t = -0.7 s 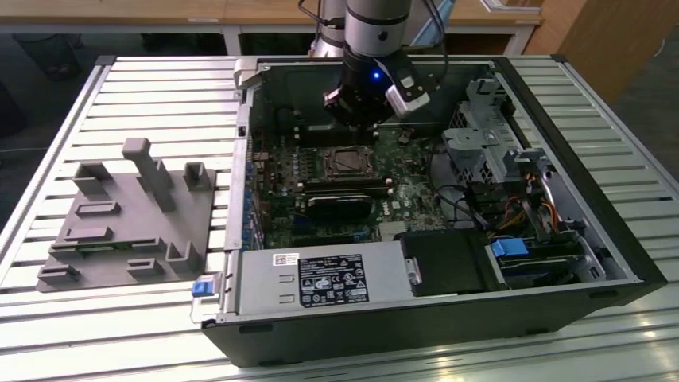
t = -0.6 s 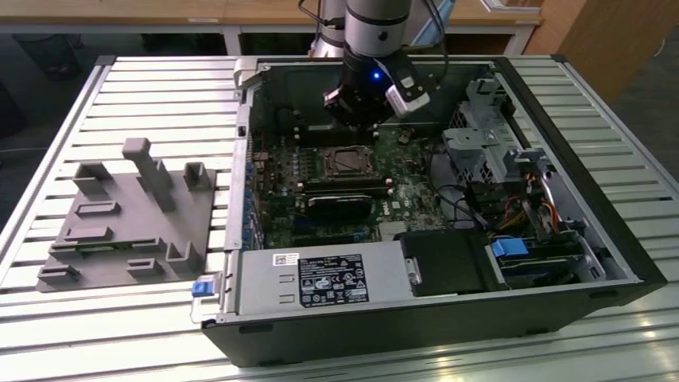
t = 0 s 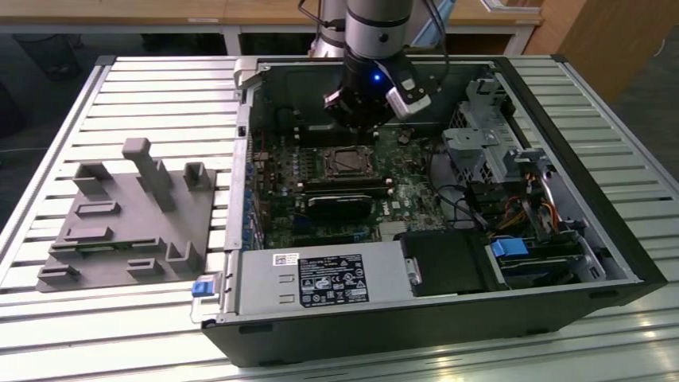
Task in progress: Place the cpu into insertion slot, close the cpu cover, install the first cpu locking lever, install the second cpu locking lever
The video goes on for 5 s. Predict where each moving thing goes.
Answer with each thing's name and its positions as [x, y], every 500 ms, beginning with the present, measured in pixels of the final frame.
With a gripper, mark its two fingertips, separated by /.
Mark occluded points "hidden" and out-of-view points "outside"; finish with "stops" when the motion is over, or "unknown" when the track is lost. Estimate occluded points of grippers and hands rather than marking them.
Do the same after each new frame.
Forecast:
gripper: [359, 148]/[359, 148] [360, 152]/[360, 152] [360, 155]/[360, 155] [361, 156]/[360, 156] [361, 157]/[360, 157] [361, 163]/[360, 163] stops

